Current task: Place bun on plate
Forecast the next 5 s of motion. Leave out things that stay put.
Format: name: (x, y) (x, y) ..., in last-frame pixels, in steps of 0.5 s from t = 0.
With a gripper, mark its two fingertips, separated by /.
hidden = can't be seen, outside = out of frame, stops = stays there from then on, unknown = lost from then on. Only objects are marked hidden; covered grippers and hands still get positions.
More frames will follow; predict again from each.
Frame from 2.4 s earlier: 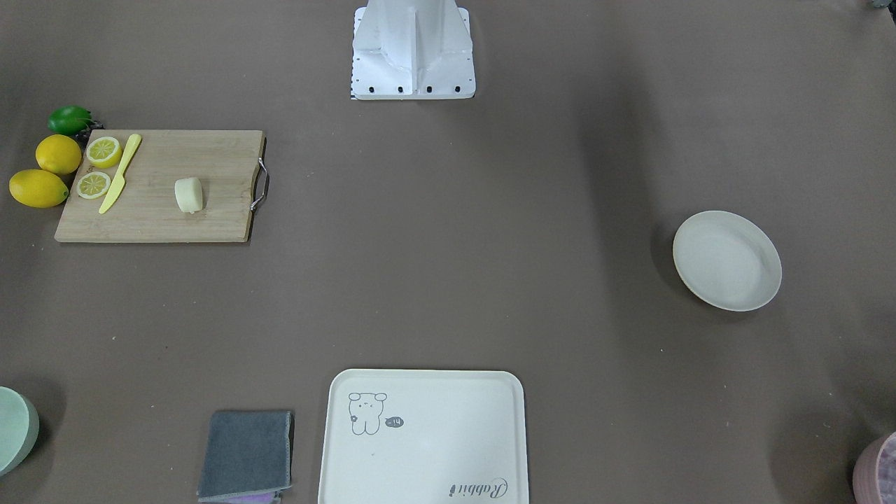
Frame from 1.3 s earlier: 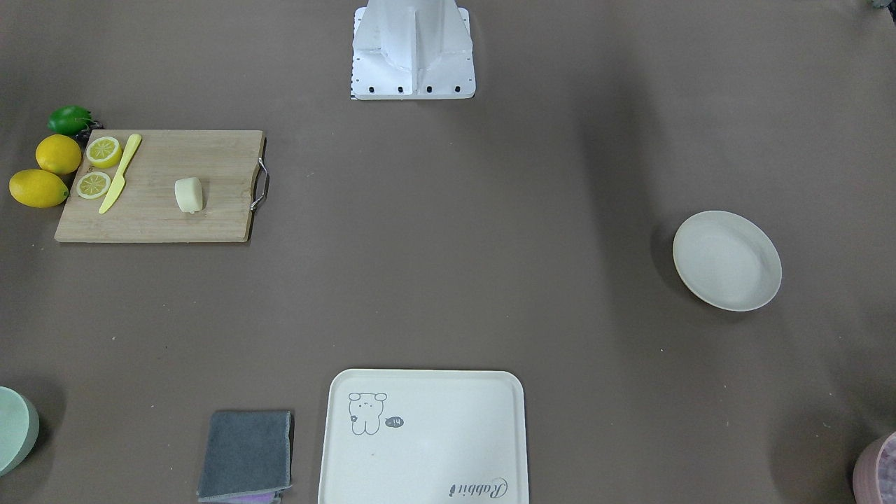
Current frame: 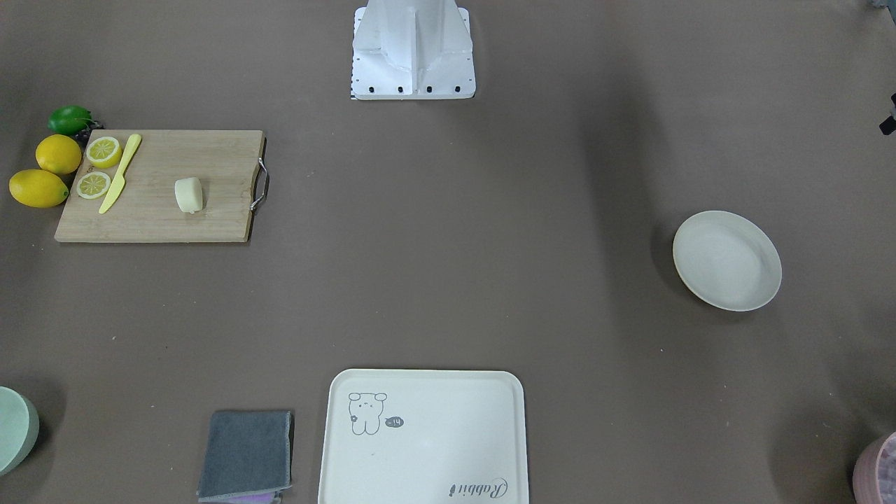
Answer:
round white plate: (727, 260) (727, 260) (727, 260) (727, 260) (727, 260) (727, 260) (728, 259) (719, 259) (629, 242) (548, 231) (472, 222)
robot's left gripper: outside/(886, 131) outside/(862, 145) (864, 226)/(818, 218) (821, 260)/(777, 254) (802, 263)/(764, 258) (791, 262)/(767, 260) (788, 262)/(766, 259) (772, 260)/(770, 260) (710, 242)/(708, 242) (550, 222)/(548, 222) (475, 205)/(472, 205)
robot's right gripper: outside outside outside outside outside outside outside outside outside (34, 171)/outside (142, 168)/(84, 178)

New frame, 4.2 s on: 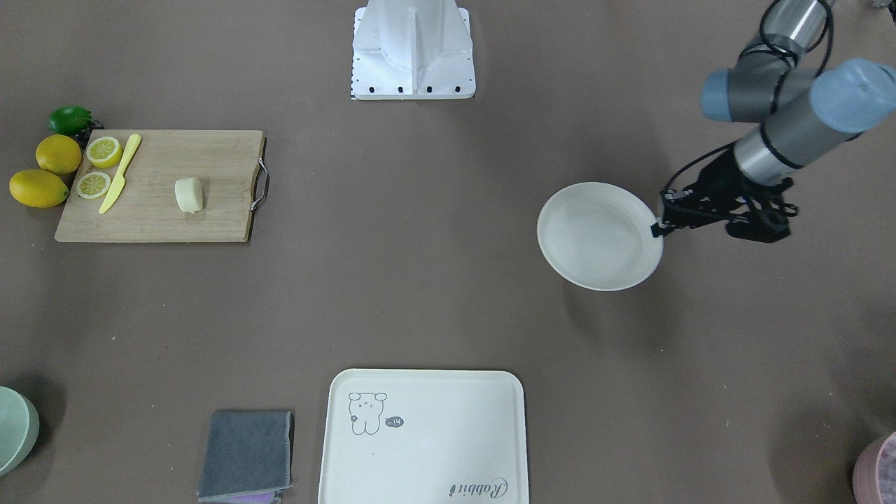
round white plate: (599, 237) (523, 228) (447, 219) (410, 215) (412, 216) (414, 218) stops
small pale bun: (189, 195) (189, 195) (189, 195) (189, 195) (189, 195) (189, 195) (194, 196) (244, 196) (321, 196) (384, 203) (415, 218)
robot's left gripper: (658, 233)/(656, 232) (507, 215)/(505, 215) (469, 204)/(467, 204) (468, 206)/(465, 206) (470, 206)/(468, 206) (471, 206)/(468, 206) (478, 208)/(463, 207) (501, 207)/(470, 205) (587, 202)/(552, 199) (645, 206)/(609, 202) (661, 204)/(622, 200)
robot's right gripper: outside (71, 165)/(11, 177) (170, 172)/(115, 181) (200, 182)/(149, 189) (205, 189)/(157, 196) (212, 188)/(169, 196) (211, 190)/(179, 196) (219, 197)/(211, 199) (306, 197)/(297, 199) (396, 203)/(387, 204) (420, 225)/(412, 226)

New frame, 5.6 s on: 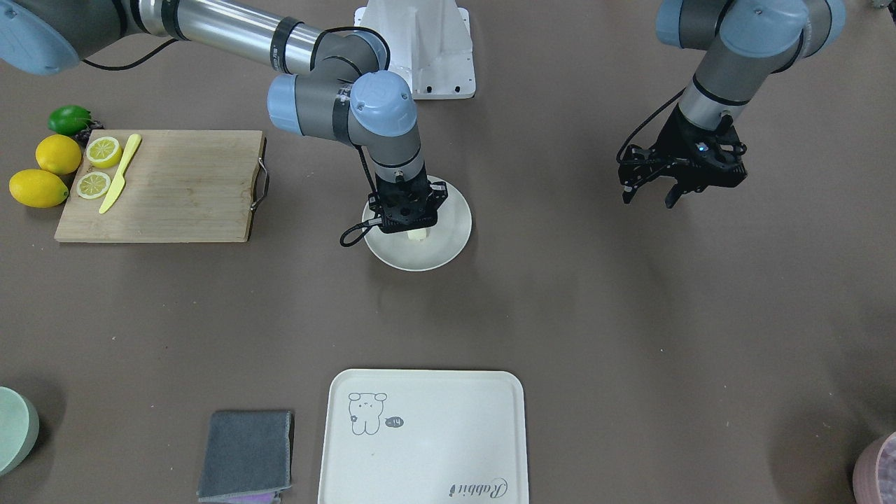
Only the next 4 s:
robot's left gripper: (666, 204)/(627, 199) (667, 203)/(627, 199) (703, 196)/(663, 193) (833, 183)/(787, 176) (895, 161)/(843, 153) outside/(849, 152) (895, 164)/(845, 156) outside/(861, 161) outside/(876, 161)
robot's right gripper: (421, 229)/(409, 231) (433, 224)/(390, 230) (363, 211)/(310, 218) (173, 225)/(114, 237) outside outside outside outside outside

